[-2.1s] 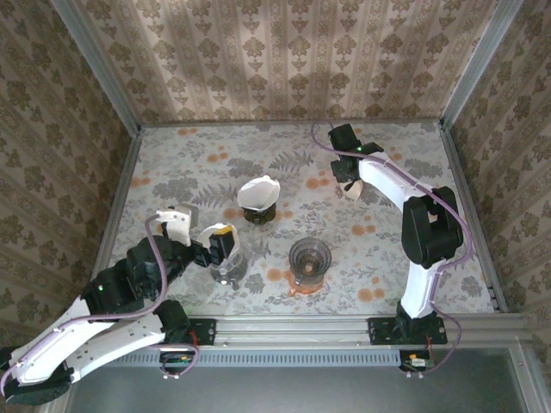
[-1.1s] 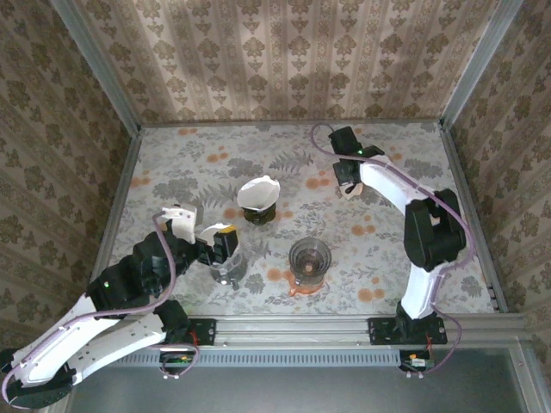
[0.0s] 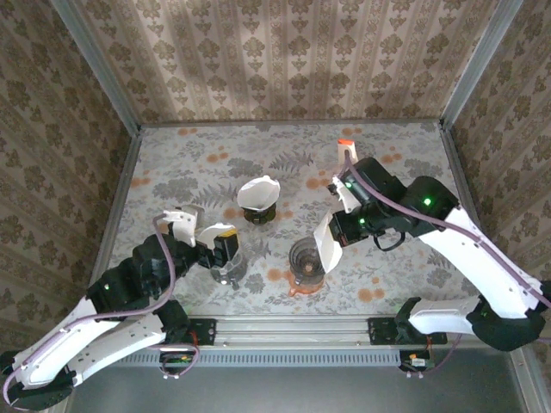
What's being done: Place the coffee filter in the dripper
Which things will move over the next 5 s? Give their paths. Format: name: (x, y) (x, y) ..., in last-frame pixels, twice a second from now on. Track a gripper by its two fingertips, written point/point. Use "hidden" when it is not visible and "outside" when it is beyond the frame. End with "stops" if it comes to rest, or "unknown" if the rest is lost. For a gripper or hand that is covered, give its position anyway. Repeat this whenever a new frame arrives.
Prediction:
white paper coffee filter: (327, 243) (321, 253) (318, 258) (316, 257) (310, 259) (304, 257) (299, 255) (296, 256) (297, 256) (300, 257) (305, 257)
robot's left gripper: (203, 219)/(235, 231) (204, 221)/(235, 232) (209, 222)/(239, 235) (214, 223)/(243, 237) (218, 225)/(247, 239) (223, 226)/(251, 241) (240, 225)/(264, 240) (246, 224)/(271, 240) (248, 224)/(272, 239) (253, 225)/(277, 240) (264, 229)/(284, 241)
robot's right gripper: (333, 232)/(334, 232) (324, 247)/(325, 247) (324, 240)/(324, 240) (320, 240)/(320, 240) (311, 247)/(320, 243) (310, 240)/(329, 231) (310, 247)/(329, 238) (304, 243)/(324, 232) (295, 250)/(308, 240) (306, 242)/(306, 241) (316, 247)/(316, 247)

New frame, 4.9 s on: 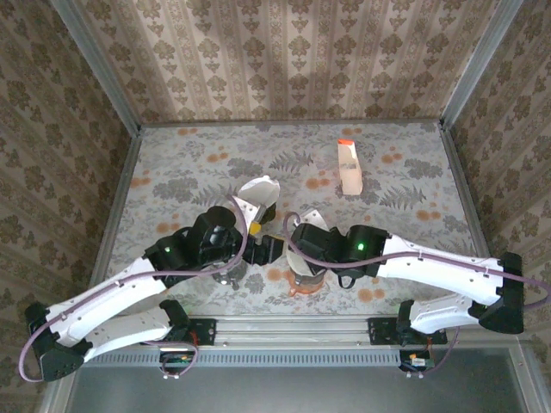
robot's left gripper: (260, 228)/(282, 241) (275, 235)/(290, 244) (277, 246)/(289, 254) (277, 249)/(288, 256) (277, 249)/(288, 256) (277, 249)/(288, 256) (276, 248)/(290, 257) (276, 245)/(293, 256) (275, 246)/(290, 254) (277, 247)/(289, 254) (278, 249)/(288, 254)
robot's right gripper: (315, 246)/(315, 245) (314, 247)/(314, 247) (313, 247)/(314, 246) (315, 248)/(318, 246) (308, 247)/(329, 239) (305, 255)/(326, 246) (305, 257)/(326, 247) (303, 257)/(324, 247) (302, 255)/(323, 246) (303, 251)/(325, 242) (318, 246)/(339, 239)

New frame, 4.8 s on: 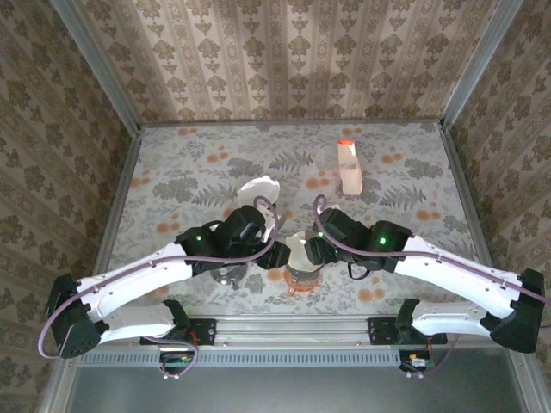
robot's left gripper: (278, 248)/(288, 254) (278, 249)/(287, 254) (277, 249)/(287, 254) (277, 249)/(287, 254) (277, 248)/(287, 253) (277, 248)/(287, 253) (278, 248)/(288, 253) (276, 247)/(290, 253) (273, 243)/(293, 252) (253, 212)/(280, 224) (169, 190)/(201, 184)
robot's right gripper: (312, 247)/(334, 240) (320, 245)/(342, 238) (306, 245)/(328, 237) (315, 239)/(336, 231) (325, 244)/(342, 239) (308, 242)/(329, 233) (313, 236)/(330, 230) (313, 229)/(336, 222) (319, 227)/(343, 220) (326, 222)/(352, 216) (327, 217)/(358, 212)

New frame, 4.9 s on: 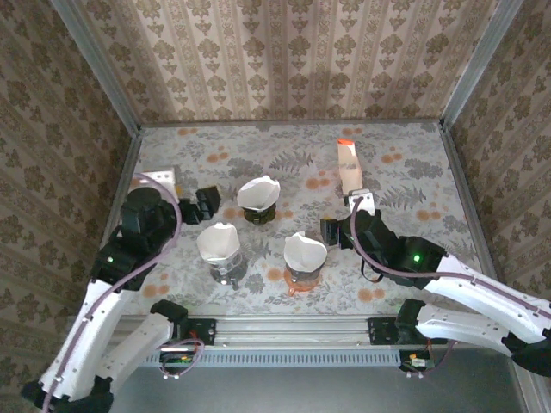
robot's left gripper: (182, 189)/(214, 188) (186, 195)/(208, 186) (213, 190)/(232, 188) (224, 190)/(241, 189) (228, 190)/(246, 191) (229, 196)/(243, 196) stops
robot's right gripper: (328, 218)/(358, 213) (316, 212)/(343, 206) (278, 194)/(293, 188) (276, 190)/(282, 187) (275, 192)/(278, 190) (273, 193)/(281, 189) (257, 190)/(276, 180) (259, 200)/(277, 190) (258, 201)/(277, 191) (258, 200)/(277, 190) (263, 185)/(284, 176)

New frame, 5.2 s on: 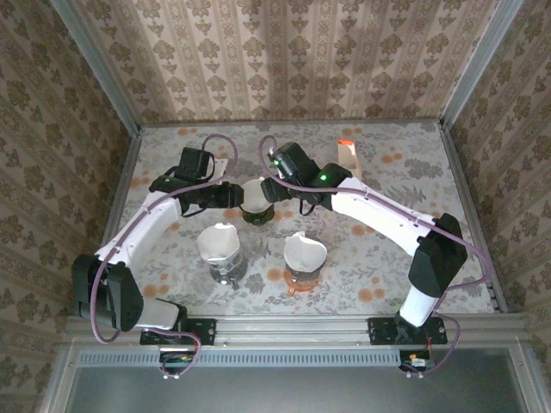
robot's left gripper: (232, 198)/(242, 198) (232, 198)/(242, 198) (230, 197)/(244, 197) (226, 192)/(243, 192) (181, 175)/(211, 171) (153, 190)/(185, 184) (155, 202)/(185, 198) (159, 198)/(189, 195) (159, 196)/(189, 193) (159, 196)/(189, 193) (166, 194)/(195, 194)
robot's right gripper: (269, 187)/(291, 178) (276, 191)/(292, 185) (275, 188)/(299, 180) (279, 184)/(304, 177) (311, 180)/(347, 175) (343, 184)/(379, 186) (358, 184)/(394, 189) (368, 188)/(402, 196) (372, 191)/(404, 194) (372, 191)/(402, 193) (371, 187)/(401, 189)

